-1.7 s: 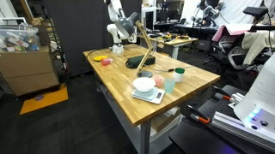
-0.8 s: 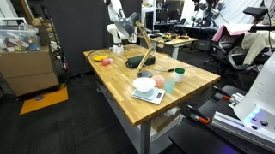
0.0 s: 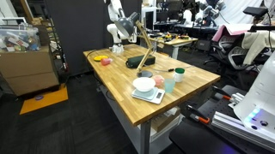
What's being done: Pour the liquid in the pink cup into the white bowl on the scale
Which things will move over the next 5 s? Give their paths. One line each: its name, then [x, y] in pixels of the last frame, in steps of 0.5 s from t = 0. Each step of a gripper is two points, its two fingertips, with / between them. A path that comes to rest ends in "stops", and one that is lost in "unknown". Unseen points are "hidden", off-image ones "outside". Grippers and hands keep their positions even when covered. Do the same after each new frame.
gripper: [193, 21]/[182, 21] [188, 25]/[177, 26] [174, 38]/[165, 41] [173, 38]/[165, 41] [167, 53]/[159, 56] [167, 58]/[159, 61] [166, 61]/[159, 63] [166, 71]/[159, 73] [166, 73]/[159, 75] [164, 73]/[158, 76] [166, 78]/[161, 81]

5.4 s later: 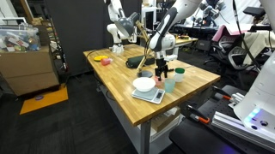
pink cup: [159, 80] [159, 80] [159, 80] [158, 80] [157, 80] [157, 80] [157, 80] [157, 80] [156, 79] [155, 77] [157, 74]
gripper: [166, 77]/[160, 81] [164, 80]/[159, 83] [163, 80]/[159, 83] [161, 80]/[158, 82] [163, 81]/[159, 83] [164, 81]/[161, 83] [164, 80]/[160, 82] [164, 80]/[160, 82] [162, 81]/[161, 82] [161, 81]/[160, 81] [166, 77]/[165, 78]

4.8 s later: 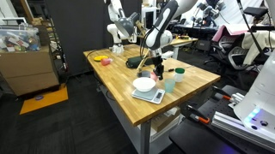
pink cup: [155, 76] [161, 71] [162, 68] [161, 68] [158, 68] [157, 68] [157, 69] [156, 69] [156, 69] [158, 68] [157, 66]
gripper: [161, 79]/[160, 80] [172, 71]/[171, 72] [169, 67]/[169, 68] [169, 67]/[169, 68] [167, 66]/[167, 67] [165, 64]/[166, 65] [164, 64]/[164, 65] [164, 64]/[164, 65] [162, 63]/[163, 64] [162, 62]/[163, 62] [158, 57]/[159, 57]

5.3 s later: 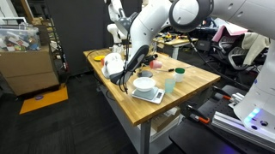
pink cup: [156, 64] [151, 63] [151, 62] [151, 64] [151, 67] [148, 70] [143, 70] [140, 67] [144, 67] [154, 73] [171, 80]
translucent teal cup: [169, 86] [169, 86] [169, 86] [169, 86] [169, 86] [169, 86] [169, 86] [169, 86] [169, 86] [170, 86] [178, 88]
gray desk lamp with wooden arm: [137, 41] [137, 41] [137, 41] [137, 41] [137, 41] [137, 41] [137, 41] [138, 40] [139, 40] [142, 41] [146, 42]
gripper: [156, 56]/[157, 56] [151, 54]/[152, 54] [150, 54]/[150, 53] [149, 54]/[150, 53] [152, 60]/[153, 60] [154, 61]/[155, 62] [150, 66]/[150, 66] [147, 65]/[147, 66] [150, 66]/[150, 67] [161, 72]/[160, 73] [179, 80]/[178, 82]

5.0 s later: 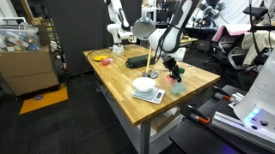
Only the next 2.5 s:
pink cup: [171, 80] [174, 77] [177, 74] [172, 77] [170, 83] [169, 86]
gripper: [179, 80]/[178, 82] [188, 79]/[187, 81] [186, 76]/[186, 77] [179, 79]/[179, 80] [178, 86]/[177, 87] [177, 89]/[177, 90]

